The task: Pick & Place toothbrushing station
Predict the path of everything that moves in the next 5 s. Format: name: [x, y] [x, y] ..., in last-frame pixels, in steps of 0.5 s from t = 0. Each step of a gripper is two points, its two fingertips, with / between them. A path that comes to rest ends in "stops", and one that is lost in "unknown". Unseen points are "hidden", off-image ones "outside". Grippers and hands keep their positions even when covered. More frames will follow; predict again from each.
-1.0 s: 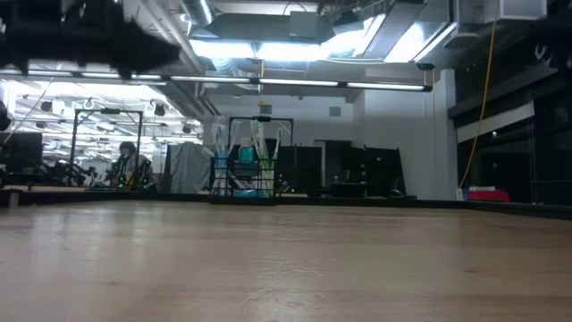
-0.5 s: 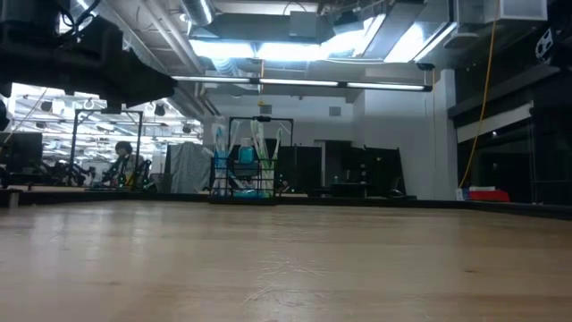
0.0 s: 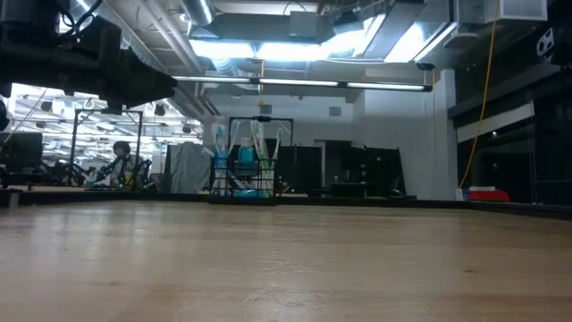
robot's left gripper: [175, 93]/[178, 85] [175, 94]/[178, 85] [175, 94]/[178, 85] [175, 94]/[178, 85] [175, 94]/[178, 85] [165, 105]/[162, 95] [152, 79]/[139, 70] [152, 77]/[140, 65] stops
robot's right gripper: [566, 132]/[557, 139] [487, 104]/[479, 107] [485, 68]/[475, 71] [474, 75]/[466, 78] [459, 90]/[454, 95] stops

